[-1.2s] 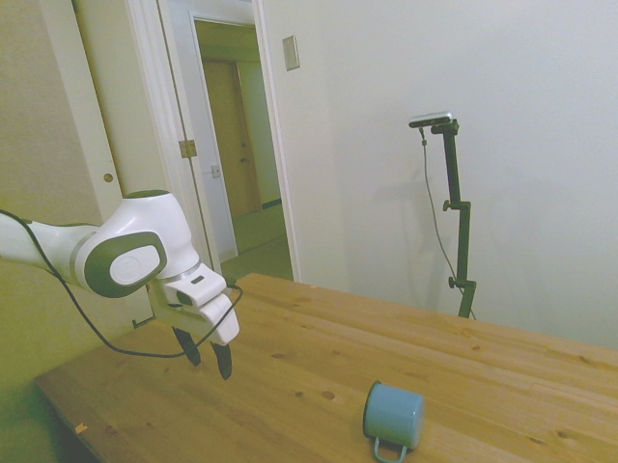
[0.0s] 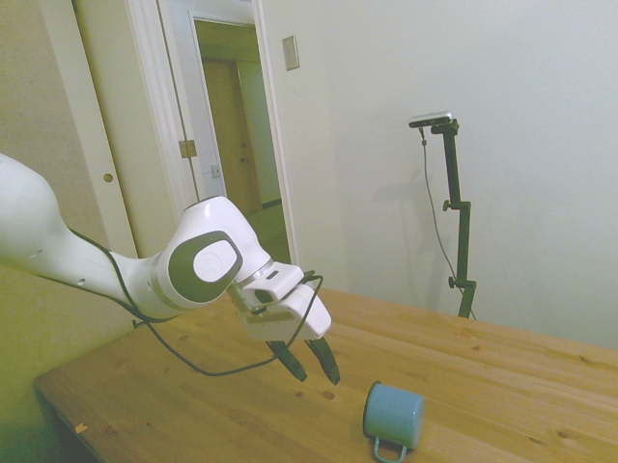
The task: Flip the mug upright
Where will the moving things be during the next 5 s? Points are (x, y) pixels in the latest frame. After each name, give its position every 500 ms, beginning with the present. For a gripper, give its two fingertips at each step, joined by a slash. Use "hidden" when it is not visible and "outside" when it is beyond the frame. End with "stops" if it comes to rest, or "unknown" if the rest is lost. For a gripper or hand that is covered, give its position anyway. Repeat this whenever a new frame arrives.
blue enamel mug: (393, 418) (393, 418) (393, 418) (393, 418) (393, 418) (393, 418) (394, 413) (394, 408) (395, 402) (351, 365) (316, 337)
gripper: (338, 379)/(308, 377) (360, 378)/(334, 385) (381, 386)/(356, 394) (397, 388)/(373, 398) (408, 396)/(385, 406) (409, 397)/(386, 408) (404, 398)/(388, 406) (395, 399)/(391, 401) (385, 388)/(385, 388) (352, 349)/(352, 349) (321, 330)/(321, 330)

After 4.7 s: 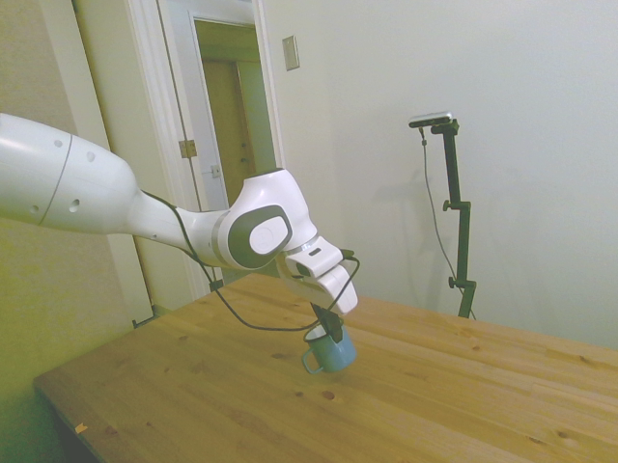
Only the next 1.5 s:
blue enamel mug: (330, 347) (307, 330) (290, 321) (284, 326)
gripper: (334, 336)/(334, 336) (312, 323)/(312, 323) (300, 316)/(300, 316) (294, 321)/(294, 321)

